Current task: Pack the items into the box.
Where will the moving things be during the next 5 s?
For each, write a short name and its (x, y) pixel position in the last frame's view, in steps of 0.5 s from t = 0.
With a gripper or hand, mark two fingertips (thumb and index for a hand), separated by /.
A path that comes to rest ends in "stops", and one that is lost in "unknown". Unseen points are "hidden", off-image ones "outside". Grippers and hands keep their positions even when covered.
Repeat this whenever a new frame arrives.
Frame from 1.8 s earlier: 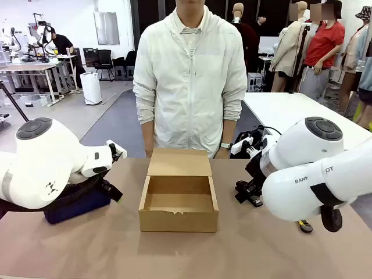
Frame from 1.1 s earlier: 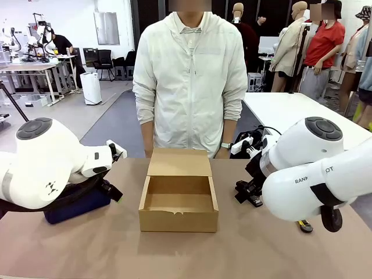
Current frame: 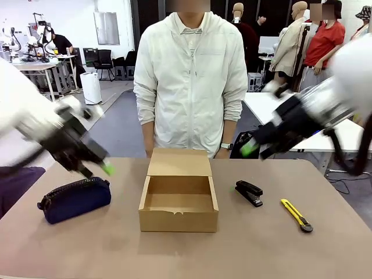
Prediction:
hand on the left: (155, 164)/(152, 172) (156, 164)/(153, 172) (165, 130)/(166, 134) (136, 144)/(127, 153) (116, 155)/(99, 167) (133, 153)/(120, 163) (150, 150)/(141, 159) (162, 150)/(157, 158) (152, 162)/(149, 169) (154, 162)/(151, 169) (156, 163)/(153, 170)
hand on the right: (214, 162)/(216, 170) (216, 163)/(218, 170) (223, 163)/(226, 171) (218, 162)/(220, 170) (214, 161)/(217, 169) (215, 162)/(218, 169) (217, 162)/(219, 170) (218, 162)/(220, 170) stops
robot's left gripper: (109, 169)/(90, 174) outside outside outside outside (43, 135)/(29, 157) (55, 162)/(29, 165) (57, 161)/(35, 161) (58, 165)/(55, 152) (67, 169)/(62, 156) (81, 182)/(76, 167)
robot's right gripper: (265, 155)/(249, 147) (360, 142)/(358, 111) outside outside stops

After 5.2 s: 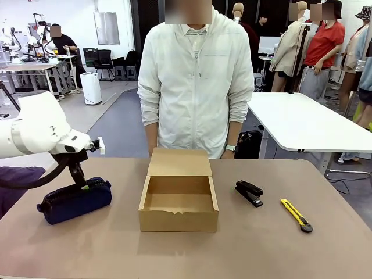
navy blue pencil case: (76, 201) (75, 201) (75, 201) (75, 201) (70, 196) (45, 169) (39, 160) (82, 150) (137, 140) (164, 135) (166, 136)
robot's left gripper: (85, 192)/(81, 177) (83, 202)/(80, 191) (82, 201)/(80, 192) (81, 199)/(80, 195) (80, 197)/(80, 197) (58, 175)/(58, 174) (41, 153)/(41, 153) (69, 150)/(70, 150) (150, 141)/(150, 141) (173, 139)/(173, 139) (172, 135)/(172, 134)

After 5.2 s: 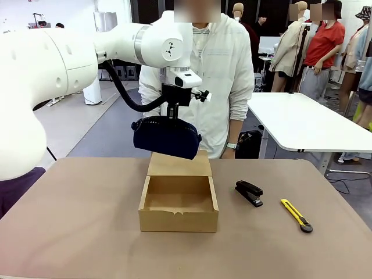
navy blue pencil case: (166, 137) (182, 154) (183, 173) (181, 194) (180, 207) stops
robot's left gripper: (173, 136)/(173, 136) (190, 153)/(190, 152) (186, 181)/(186, 180) (185, 197)/(185, 196) (186, 208)/(186, 206) (187, 207)/(186, 198) (186, 196)/(184, 178) (178, 166)/(172, 152) (79, 157)/(77, 165) (65, 163)/(64, 173) (65, 163)/(64, 173)

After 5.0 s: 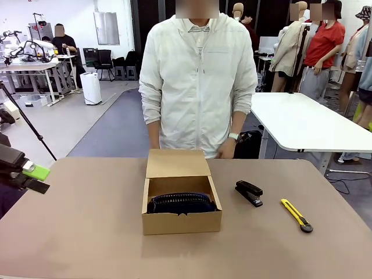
hand on the left: (160, 162)/(157, 170) (159, 162)/(155, 170) (151, 161)/(148, 169) (149, 160)/(145, 169) (147, 159)/(144, 169) (150, 160)/(146, 169) (156, 161)/(153, 169) (161, 161)/(158, 169) (159, 161)/(155, 169) (152, 161)/(148, 168) (149, 161)/(145, 168)
hand on the right: (217, 156)/(221, 163) (220, 137)/(221, 142) (225, 154)/(241, 168) (223, 154)/(240, 168) (221, 153)/(237, 167) (217, 153)/(227, 163) (215, 156)/(218, 161) (221, 159)/(223, 166) stops
robot's left gripper: (65, 163)/(64, 173) (54, 171)/(54, 183) (44, 176)/(45, 190) (41, 177)/(42, 191) stops
robot's right gripper: outside outside outside outside (304, 166)/(285, 147) (291, 172)/(270, 160) (277, 173)/(253, 167) (273, 178)/(249, 175) (267, 177)/(244, 174) (254, 184)/(234, 186) (262, 179)/(243, 184)

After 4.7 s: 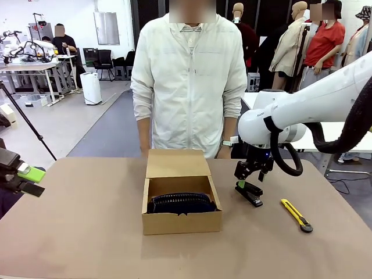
black stapler: (249, 193) (249, 193) (249, 193) (249, 193) (250, 194) (254, 189) (273, 166) (266, 156) (217, 168) (184, 177) (179, 185)
robot's right gripper: (260, 181)/(241, 186) (262, 179)/(243, 185) (257, 190)/(238, 197) (255, 194)/(240, 199) (252, 196)/(245, 199) (257, 192)/(250, 195) (289, 157)/(280, 159) (278, 162)/(269, 164) (216, 169)/(210, 174) (183, 178)/(181, 186) (182, 184)/(181, 193)

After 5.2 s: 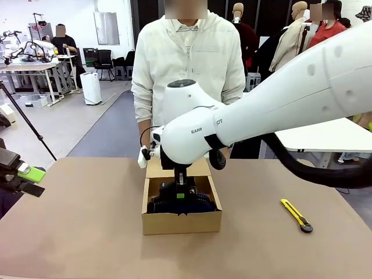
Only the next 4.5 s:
robot's right gripper: (179, 189)/(179, 197) (177, 192)/(178, 201) (176, 186)/(179, 204) (179, 180)/(181, 199) (186, 154)/(183, 171) (210, 173)/(200, 179) (278, 199)/(278, 183) (319, 198)/(320, 178) (323, 195)/(327, 174) (323, 195)/(327, 174)

